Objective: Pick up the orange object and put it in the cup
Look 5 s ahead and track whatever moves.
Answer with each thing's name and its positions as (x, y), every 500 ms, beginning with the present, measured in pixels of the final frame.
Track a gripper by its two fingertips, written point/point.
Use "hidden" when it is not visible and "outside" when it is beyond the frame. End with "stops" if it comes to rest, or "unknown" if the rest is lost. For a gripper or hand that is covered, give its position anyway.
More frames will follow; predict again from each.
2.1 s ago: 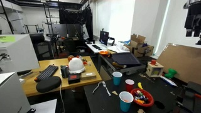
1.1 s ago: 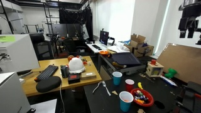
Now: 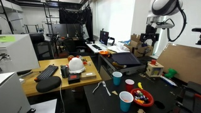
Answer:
gripper: (152, 46)/(143, 47) (144, 49)/(135, 49) (144, 48)/(135, 48) (149, 48)/(141, 47) (155, 50)/(146, 50) (160, 52)/(151, 52) (161, 56)/(152, 55) (160, 59)/(152, 58) (160, 61)/(152, 60) (158, 64)/(149, 63) (157, 62)/(149, 62)

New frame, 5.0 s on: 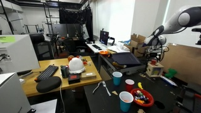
red-orange block: (154, 62) (154, 62) (154, 62) (154, 61) (154, 61) (151, 57) (145, 57) (135, 63) (127, 67) (121, 69) (118, 68)
gripper: (157, 62)/(149, 62) (159, 58)/(151, 58) (159, 61)/(151, 60) (157, 64)/(151, 63) (155, 62)/(151, 62) (153, 58)/(149, 57) (147, 59)/(143, 59) (136, 64)/(132, 65) (127, 69)/(123, 70) (122, 71)/(117, 71) (118, 68)/(114, 69)

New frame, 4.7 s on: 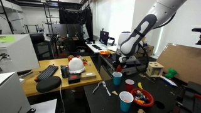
red-orange block: (119, 68) (118, 67) (118, 66) (118, 65) (118, 66) (119, 66) (118, 71) (118, 75) stops
gripper: (119, 70)/(115, 70) (118, 67)/(114, 68) (117, 66)/(113, 67) (118, 64)/(114, 65) (118, 64)/(114, 65) (119, 65)/(115, 66) (121, 65)/(115, 66) (123, 65)/(116, 68) (128, 62)/(121, 65) (135, 54)/(129, 57) (142, 47)/(135, 49)

